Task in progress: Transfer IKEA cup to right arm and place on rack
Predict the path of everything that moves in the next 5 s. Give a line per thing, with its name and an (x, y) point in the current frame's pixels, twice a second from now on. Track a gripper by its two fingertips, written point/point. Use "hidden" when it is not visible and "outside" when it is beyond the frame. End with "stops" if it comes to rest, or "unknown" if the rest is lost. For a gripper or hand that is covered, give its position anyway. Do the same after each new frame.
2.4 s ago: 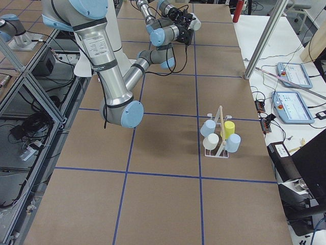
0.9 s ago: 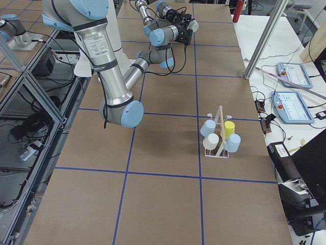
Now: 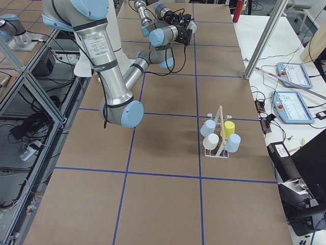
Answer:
grey cup: (191, 27) (191, 27) (191, 27) (192, 28) (200, 36) (207, 44) (213, 58) (219, 76) (217, 86) (214, 96) (211, 105)
robot's left gripper: (184, 29)/(184, 29) (183, 29)/(183, 29) (181, 32)/(185, 26) (178, 33)/(186, 20) (178, 32)/(185, 18) (178, 31)/(185, 18) (180, 32)/(185, 19) (182, 33)/(186, 20) (186, 33)/(189, 23) stops
robot's right gripper: (193, 19)/(190, 34) (193, 20)/(190, 34) (193, 21)/(191, 32) (195, 21)/(192, 32) (199, 23)/(197, 34) (210, 36)/(209, 48) (221, 52)/(220, 63) (225, 69)/(223, 79) (219, 92)/(218, 100) (217, 100)/(215, 108) (217, 100)/(216, 108)

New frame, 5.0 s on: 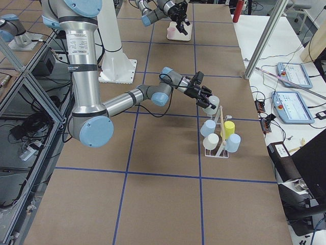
grey cup: (211, 105) (211, 107) (211, 109) (210, 112) (210, 114) (209, 116) stops
robot's left gripper: (187, 34)/(189, 25) (187, 34)/(189, 25) (187, 34)/(189, 26) (187, 35)/(189, 26) (187, 35)/(189, 26) (187, 35)/(189, 26) (187, 31)/(189, 24) (187, 25)/(187, 24) (184, 18)/(180, 21) (181, 18)/(176, 22) (181, 20)/(175, 24)
robot's right gripper: (217, 100)/(216, 108) (217, 103)/(215, 110) (216, 106)/(215, 113) (216, 107)/(214, 114) (215, 106)/(213, 116) (214, 102)/(213, 112) (212, 89)/(212, 99) (202, 75)/(203, 84) (190, 60)/(192, 71) (188, 45)/(189, 57) (194, 30)/(192, 44)

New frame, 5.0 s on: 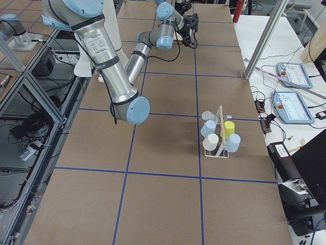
robot's left gripper: (181, 20)/(175, 24) (180, 21)/(175, 25) (180, 22)/(175, 27) (180, 23)/(174, 27) (179, 24)/(174, 28) (178, 26)/(172, 29) (177, 27)/(172, 30) (175, 29)/(172, 31) (174, 30)/(172, 31) (173, 29)/(173, 29) (175, 18)/(175, 18)
robot's right gripper: (193, 30)/(192, 44) (196, 24)/(193, 39) stops

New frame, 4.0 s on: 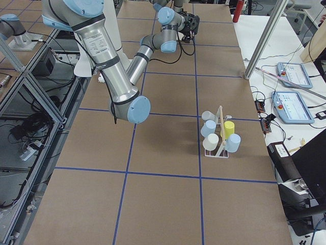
pink cup: hidden hidden hidden hidden hidden (203, 17) (204, 14) (206, 11) (202, 13) (198, 15) (195, 17)
robot's left gripper: (174, 30)/(172, 31) (173, 29)/(173, 29) (175, 19)/(175, 19) (186, 11)/(186, 11) (196, 13)/(196, 13) (200, 15)/(200, 15) (202, 16)/(202, 16) (202, 15)/(202, 15) (195, 16)/(195, 15) (190, 18)/(190, 18) (190, 22)/(190, 22)
robot's right gripper: (195, 24)/(192, 39) (195, 24)/(192, 39) (195, 22)/(192, 38) (194, 21)/(192, 37) (194, 21)/(192, 36) (194, 21)/(192, 36) (195, 18)/(192, 34) (198, 13)/(194, 29) (198, 11)/(194, 26) (196, 13)/(192, 28) (195, 16)/(191, 31)

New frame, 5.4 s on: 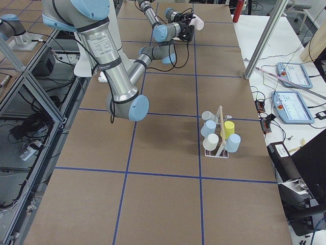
pink cup: (197, 22) (196, 24) (195, 26) (194, 27) (194, 27) (194, 28) (194, 28) (194, 28) (194, 28) (197, 31) (201, 35)
robot's left gripper: (192, 27)/(193, 27) (191, 29)/(191, 29) (189, 31)/(189, 30) (189, 30)/(189, 30) (188, 31)/(188, 31) (188, 31)/(188, 30) (188, 31)/(188, 30) (188, 30)/(188, 30) (187, 31)/(187, 30) (185, 34)/(188, 24) (183, 35)/(188, 21)
robot's right gripper: (195, 18)/(192, 32) (196, 18)/(193, 32) (197, 18)/(194, 33) (197, 19)/(194, 34) (197, 19)/(194, 34) (197, 19)/(194, 34) (197, 19)/(194, 34) (197, 19)/(194, 34) (197, 21)/(195, 32) (198, 21)/(196, 32) (201, 21)/(199, 32)

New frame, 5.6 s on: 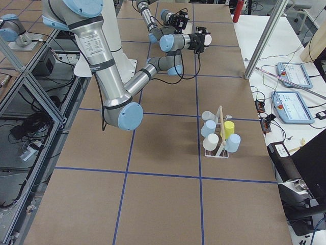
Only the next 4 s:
pink cup: (205, 39) (217, 50) (226, 65) (231, 78) (235, 88) (237, 96) (237, 104) (236, 109) (235, 110)
robot's left gripper: (184, 34)/(188, 20) (187, 33)/(189, 19) (189, 32)/(190, 19) (191, 26)/(190, 16) (195, 18)/(193, 14) (196, 11)/(193, 10) stops
robot's right gripper: (210, 34)/(208, 45) (223, 45)/(221, 56) (233, 61)/(231, 70) (240, 77)/(239, 85) (244, 85)/(243, 92) (245, 93)/(244, 101) (245, 102)/(245, 110) (244, 104)/(244, 112) (242, 106)/(242, 114)

